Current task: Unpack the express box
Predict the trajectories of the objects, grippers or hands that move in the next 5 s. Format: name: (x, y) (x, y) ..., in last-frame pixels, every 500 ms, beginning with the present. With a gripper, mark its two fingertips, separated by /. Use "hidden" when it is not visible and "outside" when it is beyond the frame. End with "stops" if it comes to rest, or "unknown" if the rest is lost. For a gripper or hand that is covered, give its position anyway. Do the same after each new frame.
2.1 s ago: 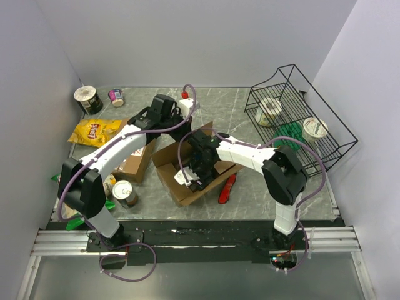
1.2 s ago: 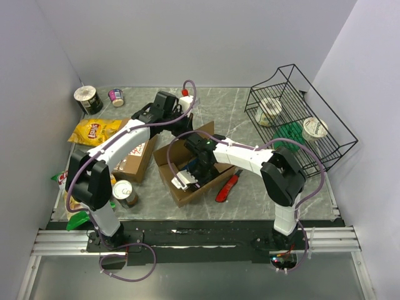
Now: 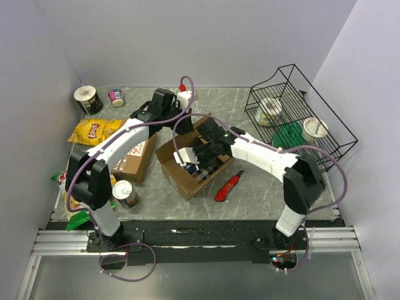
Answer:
plain cardboard box: (194, 162) (194, 162) (195, 162) (194, 161) (193, 161) (191, 161) (192, 162) (197, 164) (197, 163) (195, 160) (187, 150)
blue case: (196, 164) (196, 164) (197, 162) (215, 127) (222, 116) (220, 125) (220, 131) (221, 129) (220, 128) (219, 127) hidden
plaid case: (204, 171) (206, 171) (207, 170) (204, 170) (202, 170) (200, 171) (199, 171) hidden hidden (208, 160) (221, 131)
robot's right gripper: (198, 167)/(195, 160) (203, 165)/(193, 152) (203, 164)/(195, 154) (203, 146)/(203, 132) (227, 102)/(237, 94) (216, 109)/(224, 99) (206, 175)/(204, 164) (200, 180)/(194, 166) (201, 180)/(195, 172) (206, 171)/(203, 163) (229, 126)/(234, 118)

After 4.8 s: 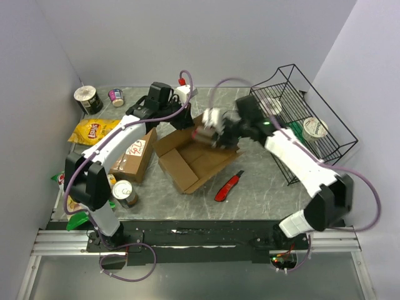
plain cardboard box: (194, 157) (176, 140) (178, 131) (183, 126) (187, 120) (193, 111) (196, 106) stops
cardboard box with white labels: (130, 150) (129, 149) (129, 149) (129, 149) (137, 151) (154, 155) (164, 160) (167, 167) (163, 164) stops
blue case: hidden (205, 121) (212, 114) (219, 106) (220, 103) (220, 101) stops
plaid case: (212, 137) (235, 122) (239, 129) (241, 133) hidden hidden (242, 134) stops
robot's left gripper: (194, 124)/(194, 124) (167, 113)/(167, 113) (163, 102)/(173, 99) (123, 94)/(141, 91) (103, 139)/(121, 133) (133, 140)/(150, 141) (160, 142)/(173, 151) (161, 145)/(171, 158) (159, 142)/(162, 145) (151, 140)/(163, 156) (154, 145)/(162, 154)
robot's right gripper: (216, 143)/(218, 134) (237, 122)/(245, 118) (235, 136)/(243, 134) (227, 127)/(237, 123) (190, 157)/(190, 154) (192, 135)/(195, 131) (193, 149)/(196, 142) (186, 149)/(190, 143) (183, 151)/(186, 146) stops

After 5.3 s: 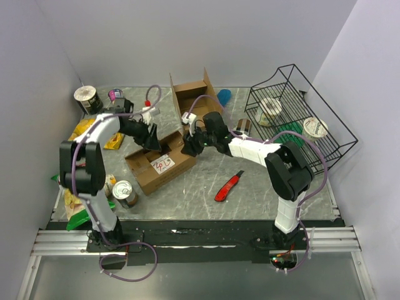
cardboard box with white labels: (161, 164) (170, 172) (174, 171) (176, 169) (177, 169) (179, 168) (178, 166) (181, 162) (183, 164) stops
reddish-brown pack with cardboard sleeve: hidden (171, 173) (175, 173) (176, 172) hidden hidden (180, 169) (181, 166) (183, 168) (184, 169) (183, 143)
robot's left gripper: (156, 146)/(162, 150) (167, 156)/(167, 156) (169, 152)/(169, 152) (170, 149)/(170, 149) (170, 147)/(170, 147) (173, 146)/(173, 146) (171, 146)/(171, 146) (174, 143)/(174, 143) (176, 143)/(176, 143) (177, 146)/(177, 146) (176, 148)/(176, 148)
robot's right gripper: (182, 154)/(185, 148) (192, 160)/(194, 151) (183, 168)/(178, 157) (185, 176)/(177, 166) (186, 178)/(180, 169) (186, 168)/(186, 168) (213, 182)/(212, 180) (192, 134)/(192, 128) (184, 163)/(183, 154) (181, 162)/(181, 152) (182, 152)/(182, 152)

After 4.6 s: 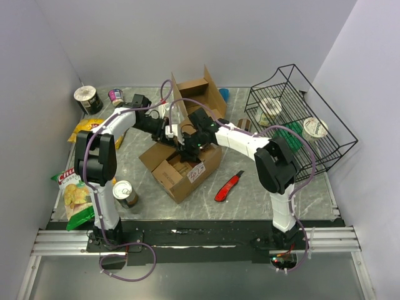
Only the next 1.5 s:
cardboard box with white labels: (184, 165) (181, 167) (162, 161) (154, 158)
reddish-brown pack with cardboard sleeve: (184, 169) (182, 136) (221, 139) (231, 154)
robot's left gripper: (177, 146)/(177, 146) (175, 148)/(175, 148) (152, 143)/(152, 143) (142, 143)/(156, 144)
robot's right gripper: (180, 161)/(180, 154) (184, 137)/(184, 137) (244, 117)/(244, 117) (229, 149)/(238, 145)

